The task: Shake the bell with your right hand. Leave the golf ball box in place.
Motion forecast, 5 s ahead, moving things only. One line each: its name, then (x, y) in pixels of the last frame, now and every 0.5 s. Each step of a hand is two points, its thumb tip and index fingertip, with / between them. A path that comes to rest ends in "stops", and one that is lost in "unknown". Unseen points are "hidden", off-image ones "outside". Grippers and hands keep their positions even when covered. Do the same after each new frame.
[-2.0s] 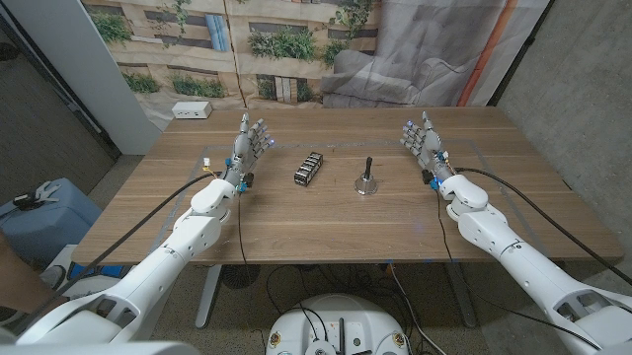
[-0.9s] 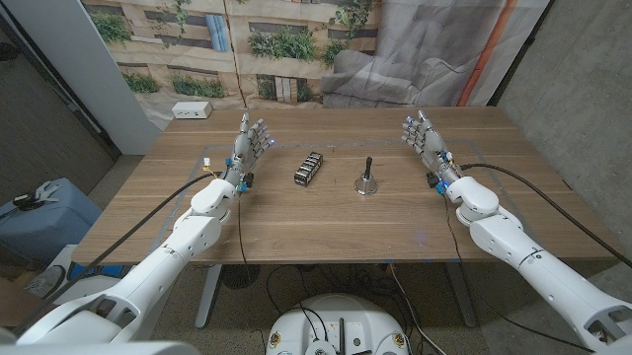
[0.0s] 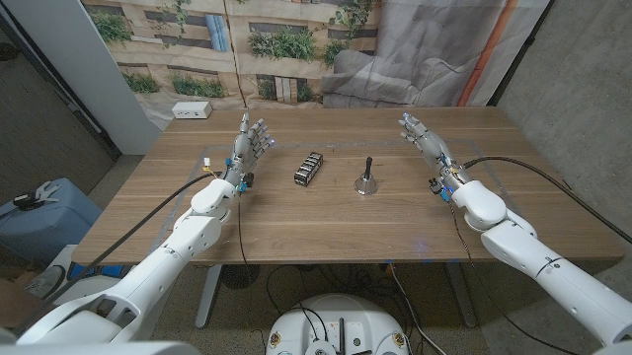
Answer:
right robot hand: (406, 115)/(404, 115) (399, 122)/(401, 117) (387, 141)/(395, 124) (377, 153)/(388, 130) (370, 162)/(382, 137) (365, 170)/(376, 145) (363, 174)/(371, 151) (362, 174)/(368, 155) (363, 172)/(368, 158) stops

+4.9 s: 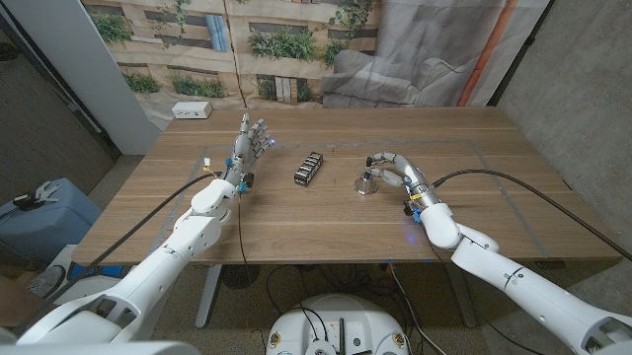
silver hand bell with black handle: (366, 178) (366, 178) (366, 178) (367, 176) (368, 171) (373, 162) (378, 158) (380, 155) (380, 154) stops
right robot hand: (365, 170)/(368, 161) (366, 169)/(368, 162) (366, 167)/(369, 161) (367, 163)/(369, 158) (368, 157)/(370, 152) (374, 148)/(377, 144) (379, 144)/(382, 139) (382, 141)/(385, 137) stops

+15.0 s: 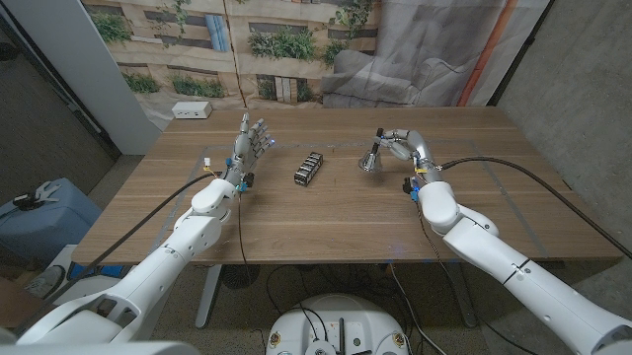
silver hand bell with black handle: (371, 154) (372, 153) (372, 154) (371, 158) (371, 162) (371, 166) (373, 169) stops
right robot hand: (375, 139)/(380, 135) (374, 139)/(378, 135) (372, 142)/(377, 137) (371, 145)/(375, 140) (370, 149)/(374, 144) (369, 154)/(373, 149) (370, 158)/(374, 153) stops

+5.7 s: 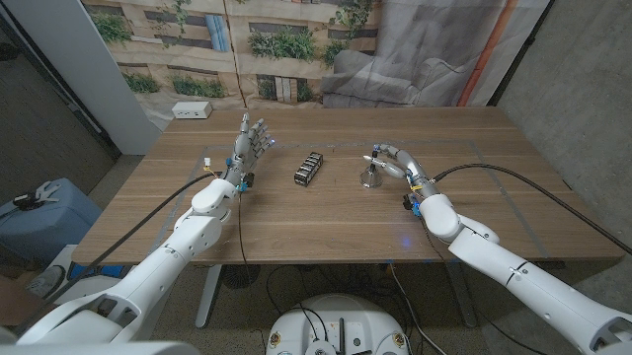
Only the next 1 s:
right robot hand: (363, 157)/(374, 148) (372, 145)/(381, 140) (381, 133)/(388, 131)

